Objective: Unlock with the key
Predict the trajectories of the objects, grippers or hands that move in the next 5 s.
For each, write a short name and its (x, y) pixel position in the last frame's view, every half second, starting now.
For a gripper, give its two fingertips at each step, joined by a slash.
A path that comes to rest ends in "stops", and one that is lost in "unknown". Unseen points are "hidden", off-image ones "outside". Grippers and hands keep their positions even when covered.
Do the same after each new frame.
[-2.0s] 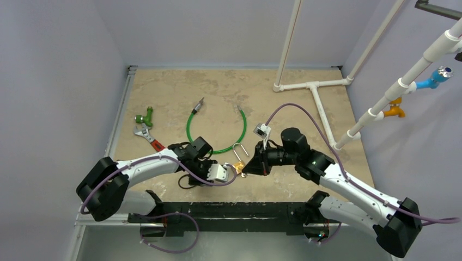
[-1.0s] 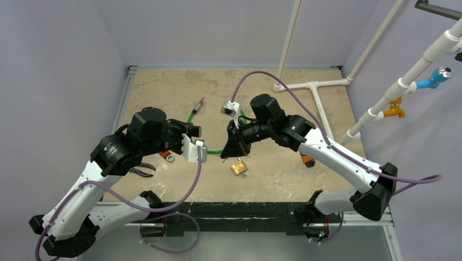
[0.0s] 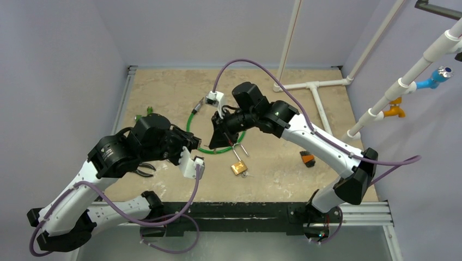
small keys on a ring: (212, 149) (210, 149) (207, 149) (206, 149) (206, 149) (204, 148) (202, 148) stops
robot's right gripper: (210, 147)/(210, 146) (208, 145)/(208, 144) (204, 146)/(205, 146) (204, 147)/(204, 146) (203, 146)/(204, 145) (202, 146)/(203, 146) (200, 144)/(200, 143) stops

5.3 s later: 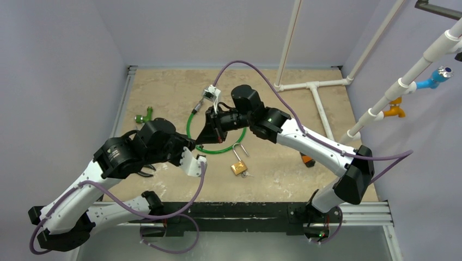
black cable padlock: (188, 144) (189, 145) (190, 145) (193, 145) stops
small keys on a ring: (199, 146) (202, 145) (206, 144) (213, 147) (216, 149) (214, 149) (213, 148) (212, 147) (211, 147) stops
robot's left gripper: (187, 138)/(185, 146) (186, 137)/(185, 146) (190, 140)/(189, 149) (191, 140)/(191, 148) (196, 140)/(197, 149) stops
robot's right gripper: (196, 143)/(196, 142) (197, 142)/(198, 142) (204, 139)/(204, 138) (213, 143)/(214, 142) (213, 145)/(213, 145) (211, 144)/(211, 143) (210, 144)/(210, 144) (209, 143)/(209, 142) (208, 141)/(208, 141) (206, 143)/(207, 142) (204, 140)/(204, 140)

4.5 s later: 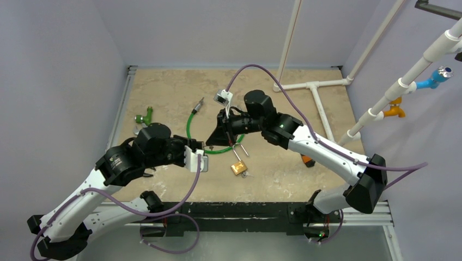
black cable padlock: (196, 146) (196, 144) (196, 142) (194, 137) (195, 138) (195, 140) (197, 154) (214, 172) stops
small keys on a ring: (210, 146) (209, 144) (207, 141) (209, 139) (209, 139) (209, 140) (232, 155) (232, 167) (233, 173) stops
robot's left gripper: (195, 141)/(195, 150) (196, 139)/(196, 148) (196, 136)/(196, 145) (194, 131)/(196, 140) (195, 133)/(196, 142) (196, 135)/(196, 144) (208, 146)/(209, 154) (211, 150)/(216, 172) (192, 127)/(203, 148) (160, 123)/(178, 132) (155, 127)/(175, 130)
robot's right gripper: (206, 143)/(207, 143) (204, 140)/(204, 139) (202, 137)/(202, 136) (206, 135)/(206, 135) (205, 136)/(205, 135) (204, 136)/(205, 135) (230, 149)/(230, 149) (228, 162)/(231, 160) (222, 156)/(234, 148) (250, 125)/(270, 122) (296, 123)/(316, 131)

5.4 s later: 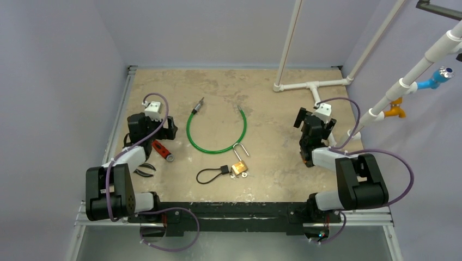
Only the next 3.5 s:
robot's right gripper: (304, 117)/(324, 124) (307, 115)/(328, 123) (307, 116)/(328, 123) (296, 111)/(317, 114) (279, 115)/(299, 114) (300, 111)/(321, 117) (298, 112)/(319, 115) (296, 112)/(317, 115)

